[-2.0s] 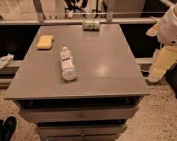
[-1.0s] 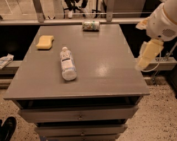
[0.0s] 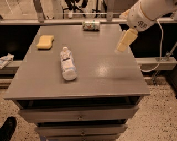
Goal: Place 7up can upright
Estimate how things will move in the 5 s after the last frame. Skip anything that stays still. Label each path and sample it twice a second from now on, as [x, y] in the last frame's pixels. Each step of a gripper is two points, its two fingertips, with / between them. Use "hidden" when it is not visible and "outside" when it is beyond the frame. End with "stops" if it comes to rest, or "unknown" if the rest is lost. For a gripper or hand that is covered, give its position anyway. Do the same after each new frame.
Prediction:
robot gripper: [118, 51]/[121, 17] [107, 44]/[115, 13] [99, 37]/[110, 13] [93, 32]/[105, 14] [90, 29]/[101, 15] [89, 29]/[100, 15] [88, 31]/[99, 16] [87, 32]/[97, 17] [85, 32]/[95, 18] [85, 31]/[94, 18] [82, 32]/[92, 18]

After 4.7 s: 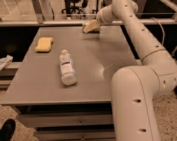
7up can: [91, 27] [91, 27] [91, 27] [91, 27] [91, 27] [91, 27] [91, 27] [90, 27] [87, 28] [85, 28] [88, 26]
robot gripper: [85, 31]/[94, 18] [81, 33]/[90, 19] [80, 34]/[89, 19] [80, 35]/[88, 20] [82, 36]/[91, 21] [85, 35]/[93, 20] [86, 34]/[94, 20] [86, 34]/[93, 21] [85, 36]/[90, 23] [87, 34]/[90, 26] [91, 32]/[93, 24]

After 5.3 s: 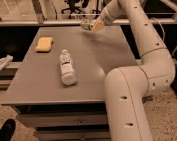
7up can: [90, 25] [97, 26] [102, 29] [104, 35] [104, 50] [102, 53] [103, 53] [104, 54] stops
robot gripper: [93, 31]/[96, 22] [101, 32]/[103, 23] [107, 34]/[109, 25] [110, 41]/[112, 31] [110, 56]/[111, 46] [109, 62]/[111, 50] [109, 62]/[111, 50] [112, 64]/[113, 49] [116, 70]/[115, 45] [116, 67]/[114, 39] [111, 59]/[109, 33]

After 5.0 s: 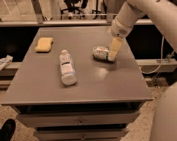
7up can: [105, 54] [105, 54] [105, 54] [105, 54] [105, 54] [105, 52] [104, 47] [103, 38] [100, 32] [100, 32] [101, 33]
robot gripper: [111, 59]/[109, 33] [106, 60]/[106, 36] [101, 61]/[104, 38] [97, 62]/[102, 41] [97, 63]/[102, 44] [97, 57]/[101, 45] [97, 50]/[100, 41] [94, 40]/[99, 31] [92, 34]/[97, 24] [93, 32]/[98, 24] [95, 34]/[100, 25]

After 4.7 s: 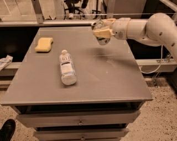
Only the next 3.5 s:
7up can: [101, 32] [101, 34] [102, 36] [103, 39] [105, 41] [105, 41] stops
robot gripper: [94, 33]/[98, 24] [96, 34]/[100, 26] [97, 37]/[102, 29] [99, 38]/[104, 31] [100, 40]/[105, 33] [101, 42]/[109, 34] [101, 48]/[115, 33] [105, 50]/[120, 31]

